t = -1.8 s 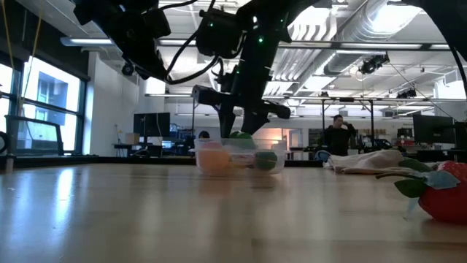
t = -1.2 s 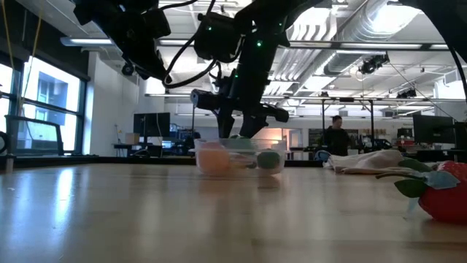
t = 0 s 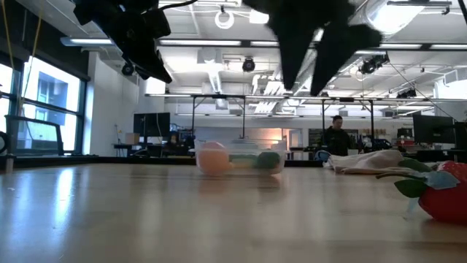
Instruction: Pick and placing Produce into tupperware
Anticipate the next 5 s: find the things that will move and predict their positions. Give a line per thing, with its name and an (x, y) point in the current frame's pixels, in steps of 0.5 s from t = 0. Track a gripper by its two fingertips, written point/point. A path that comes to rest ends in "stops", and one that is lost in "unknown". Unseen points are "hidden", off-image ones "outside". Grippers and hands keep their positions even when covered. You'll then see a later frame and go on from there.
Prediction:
red toy strawberry with leaves: (442, 190) (442, 190) (442, 190) (442, 190) (442, 190) (442, 190) (440, 190) (438, 191) (436, 192) (421, 157) (323, 83)
robot's right gripper: (290, 92)/(313, 98) (369, 37)/(385, 60) outside outside outside/(461, 179) (449, 214)/(440, 197) (429, 212)/(425, 196) (417, 210)/(418, 200) (417, 209)/(418, 200) (402, 183)/(406, 177) (287, 48)/(298, 49)

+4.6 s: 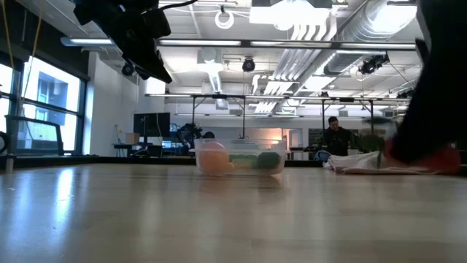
red toy strawberry with leaves: (417, 148) (300, 66) (252, 57) (252, 95) (248, 121) (247, 137) (249, 145) (248, 147) (245, 154) (242, 161) (242, 161)
robot's right gripper: (388, 159)/(393, 156) (268, 38)/(279, 38) (221, 87)/(231, 86) (237, 101)/(246, 105) (240, 124)/(248, 130) (238, 139)/(246, 143) (238, 145)/(246, 149) (239, 148)/(247, 151) (236, 146)/(246, 150) (229, 122)/(238, 130) (309, 58)/(321, 77)

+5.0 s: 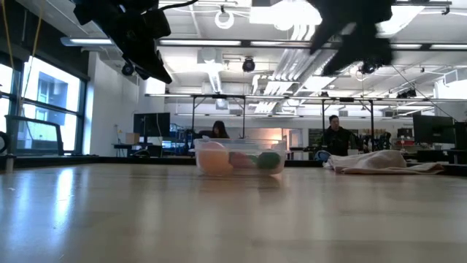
robot's right gripper: (309, 58)/(321, 77) outside outside outside outside outside outside outside outside outside outside

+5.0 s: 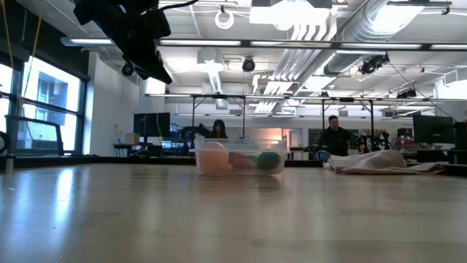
robot's right gripper: outside outside (284, 53)/(289, 55) (254, 120)/(259, 121) (255, 146)/(260, 148) (250, 152)/(256, 154) (245, 137)/(256, 142) (283, 47)/(291, 54) (323, 74)/(325, 76) (245, 53)/(245, 53) (285, 30)/(285, 30)

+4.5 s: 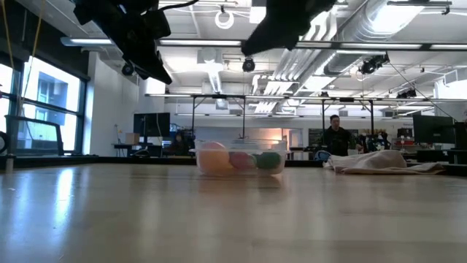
robot's left gripper: (171, 83)/(171, 82) (171, 83)/(171, 82) (171, 83)/(171, 82) (171, 83)/(171, 82) (171, 83)/(171, 82) (171, 83)/(171, 82) (171, 83)/(171, 82) (171, 83)/(171, 82) (183, 72)/(183, 72) (204, 45)/(204, 45) outside
robot's right gripper: (245, 53)/(245, 53) (285, 30)/(285, 30) (356, 7)/(356, 7) (378, 9)/(378, 9) (372, 21)/(372, 21) (366, 47)/(366, 47) (363, 72)/(363, 72) (362, 78)/(362, 78) stops

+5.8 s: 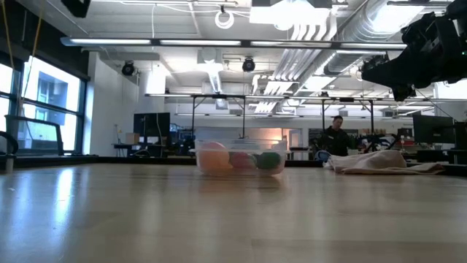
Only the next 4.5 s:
robot's left gripper: outside outside outside (99, 21)/(98, 20) (114, 67)/(114, 66) stops

